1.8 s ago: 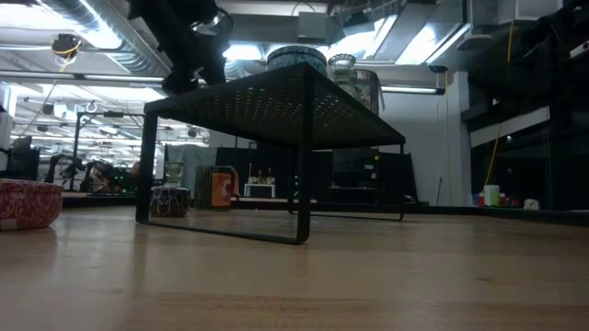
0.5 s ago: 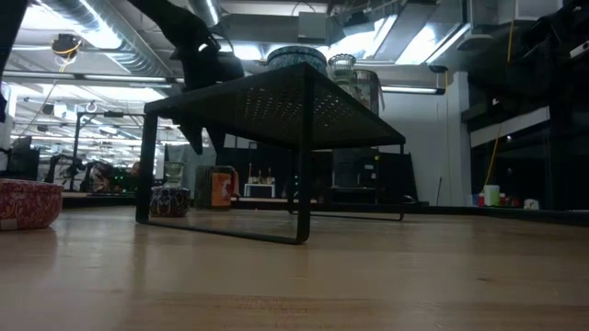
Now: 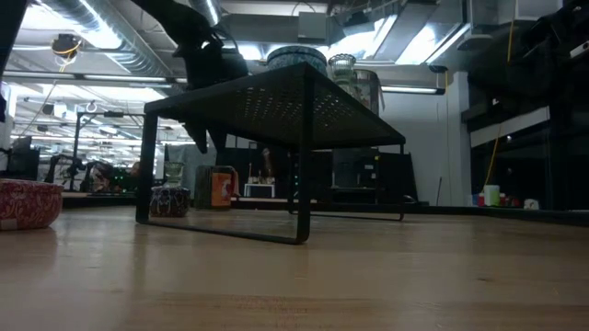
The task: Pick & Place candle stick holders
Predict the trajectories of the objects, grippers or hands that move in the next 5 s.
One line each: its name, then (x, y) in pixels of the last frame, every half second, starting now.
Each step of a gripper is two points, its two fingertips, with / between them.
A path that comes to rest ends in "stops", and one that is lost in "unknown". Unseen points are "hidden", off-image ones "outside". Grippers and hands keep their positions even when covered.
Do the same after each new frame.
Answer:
glass jar with orange label: (215, 188) (215, 188) (215, 188) (215, 188) (215, 188) (215, 188) (215, 188) (215, 171) (225, 146) hidden hidden
robot's left gripper: (207, 154)/(221, 154) (207, 165)/(221, 165) (208, 170)/(222, 172) (206, 173)/(220, 175) (211, 173)/(225, 175) (210, 180)/(225, 182) (208, 180)/(221, 183) (205, 166)/(218, 166) (229, 135)/(241, 131) (260, 96)/(270, 86) (285, 85)/(289, 74)

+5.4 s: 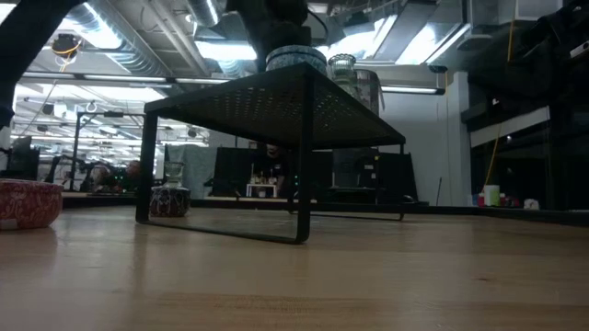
robot's left gripper: (291, 105)/(294, 94) (296, 106)/(300, 93) (297, 106)/(300, 93) (297, 105)/(301, 92) (293, 85)/(296, 73) (270, 86)/(275, 80) (270, 103)/(272, 101) (271, 113)/(271, 113) (273, 110)/(273, 110) (280, 106)/(281, 106) (289, 99)/(289, 99)

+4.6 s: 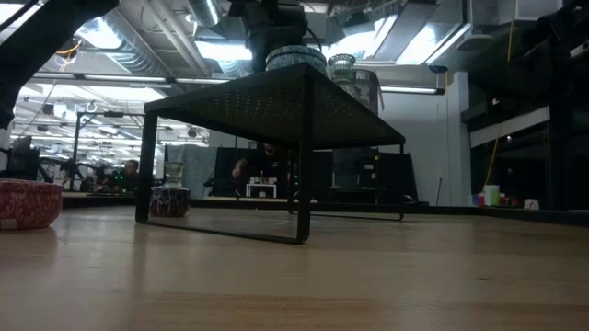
robot's left gripper: (283, 104)/(283, 104) (289, 99)/(289, 99) (287, 97)/(287, 97) (287, 98)/(287, 98) (273, 72)/(273, 72) (267, 50)/(267, 50) (270, 58)/(270, 58) (264, 83)/(264, 83) (280, 84)/(280, 84) (283, 83)/(283, 83) (285, 89)/(285, 89)

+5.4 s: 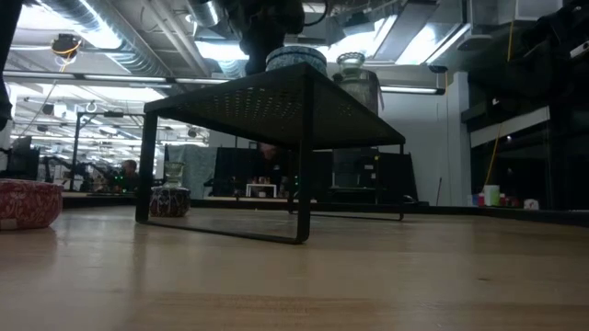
robot's left gripper: (293, 82)/(293, 82) (271, 90)/(271, 90) (236, 84)/(236, 84) (201, 119)/(203, 116) (187, 127)/(200, 122) (181, 139)/(197, 137) (169, 160)/(183, 162) (170, 171)/(182, 174) (172, 171)/(181, 174) stops

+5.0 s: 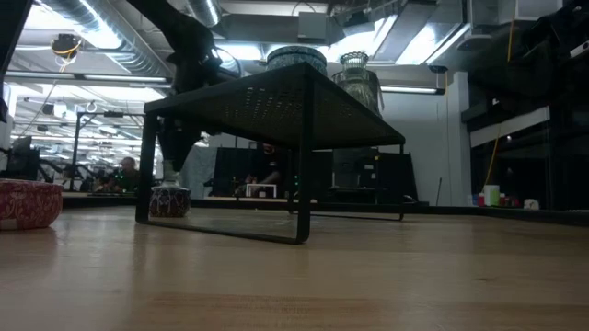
small clear glass candlestick holder: (170, 182) (160, 167) (183, 135) (206, 102) (222, 86) (237, 75) (247, 80) (253, 83) (258, 84) stops
robot's left gripper: (171, 171)/(177, 172) (159, 159)/(165, 158) (180, 130)/(186, 127) (211, 97)/(216, 91) (231, 67)/(235, 59) (241, 59)/(244, 48) (248, 78)/(250, 69) (256, 82)/(256, 74) (264, 82)/(264, 74) stops

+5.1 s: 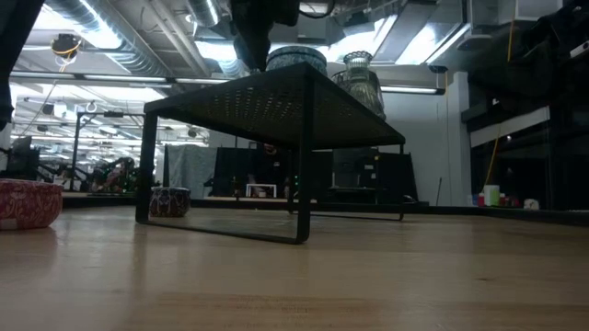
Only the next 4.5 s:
robot's left gripper: (265, 82)/(265, 71) (252, 71)/(252, 59) (234, 92)/(234, 87) (242, 92)/(242, 92) (255, 90)/(255, 90) (253, 91)/(253, 91) (231, 83)/(231, 83) (222, 83)/(222, 83) (182, 113)/(181, 113) (175, 142)/(167, 138)

